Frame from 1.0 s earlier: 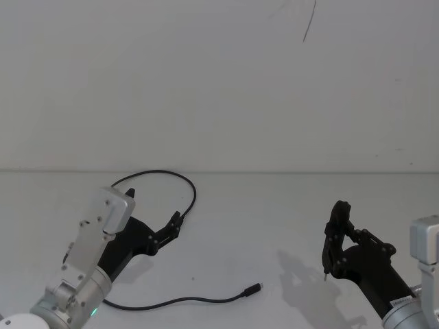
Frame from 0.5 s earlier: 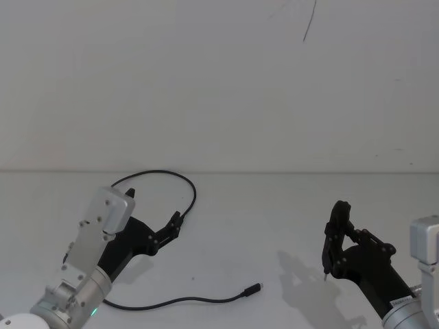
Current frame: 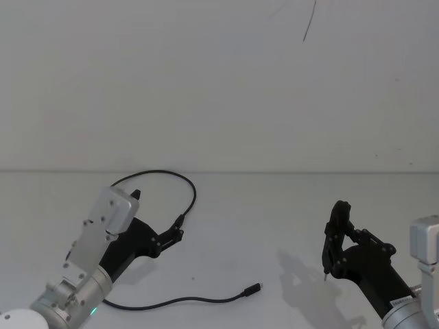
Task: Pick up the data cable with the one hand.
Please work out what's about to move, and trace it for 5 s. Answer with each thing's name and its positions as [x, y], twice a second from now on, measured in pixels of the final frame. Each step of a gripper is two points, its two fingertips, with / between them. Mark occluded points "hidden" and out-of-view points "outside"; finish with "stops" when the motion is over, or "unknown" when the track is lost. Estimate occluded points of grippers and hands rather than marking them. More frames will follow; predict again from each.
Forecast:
black data cable: [166, 241] [166, 241] [166, 241] [166, 241] [166, 241] [166, 241] [166, 241] [166, 241] [164, 236] [165, 229] [168, 223]
robot's left gripper: [141, 191]/[182, 217] [159, 205]/[193, 238] [155, 230]/[179, 270] [152, 242]/[170, 283] [161, 253]/[177, 295] [176, 266]/[189, 307] [189, 278]/[198, 311] [194, 290]/[198, 304] [193, 290]/[194, 293] [195, 264]/[196, 267] [196, 256]/[197, 259]

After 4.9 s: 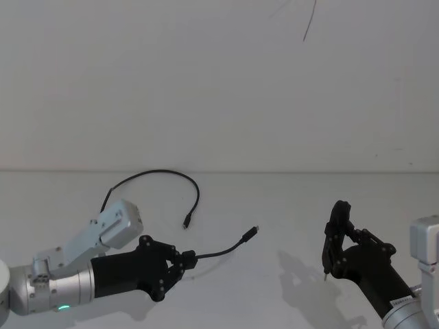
black electric screwdriver: [335, 236] [331, 226] [318, 188] [301, 163] [289, 149] [282, 158] [278, 165] [276, 170] [274, 174] [269, 174] [267, 175]
robot's right gripper: [331, 227]/[343, 224] [330, 224]/[342, 220] [314, 180]/[327, 176] [293, 143]/[307, 139] [285, 140]/[298, 137] [278, 149]/[290, 145] [275, 157]/[287, 153] [270, 160]/[282, 156] [270, 166]/[282, 161] [264, 164]/[275, 160] [262, 166]/[273, 161]

